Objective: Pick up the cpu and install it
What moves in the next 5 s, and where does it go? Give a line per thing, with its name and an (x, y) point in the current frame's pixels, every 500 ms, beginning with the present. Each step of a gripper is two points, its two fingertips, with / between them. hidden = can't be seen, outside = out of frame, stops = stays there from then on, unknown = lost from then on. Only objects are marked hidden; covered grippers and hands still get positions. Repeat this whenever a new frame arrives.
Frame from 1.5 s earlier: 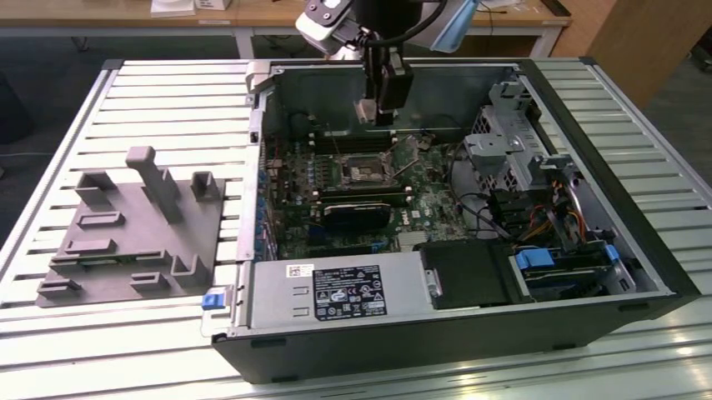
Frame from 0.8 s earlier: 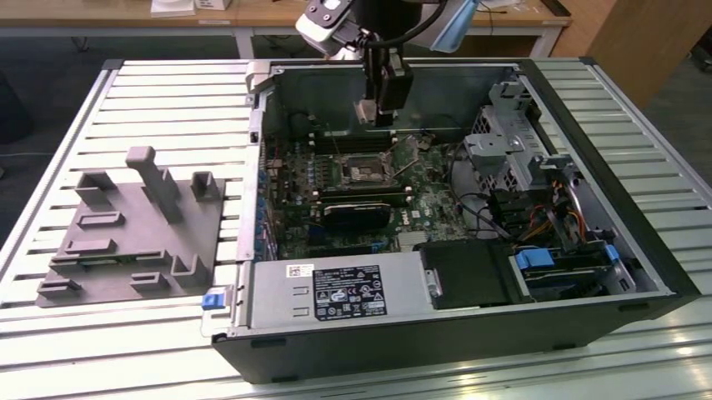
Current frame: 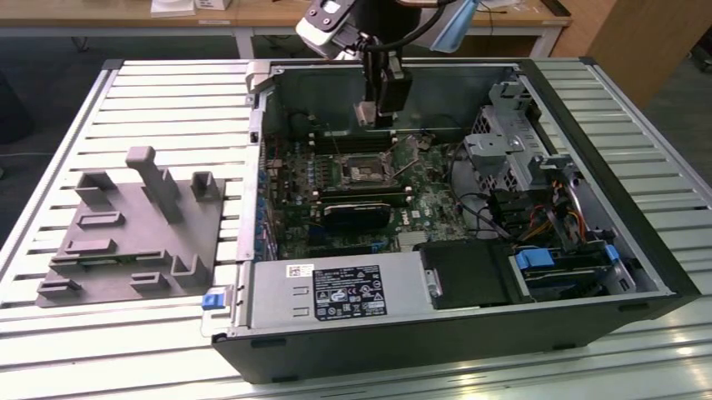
silver CPU: (373, 112) (371, 113) (371, 115) (370, 117) (370, 118) (371, 120) (372, 121) (372, 122) (372, 127) (372, 132) (372, 134)
gripper: (381, 135)/(373, 113) (379, 135)/(372, 113) (379, 137)/(371, 115) (378, 138)/(371, 116) (378, 139)/(371, 117) (378, 140)/(371, 119) (379, 142)/(372, 120) (378, 143)/(371, 121) (378, 150)/(371, 129) stops

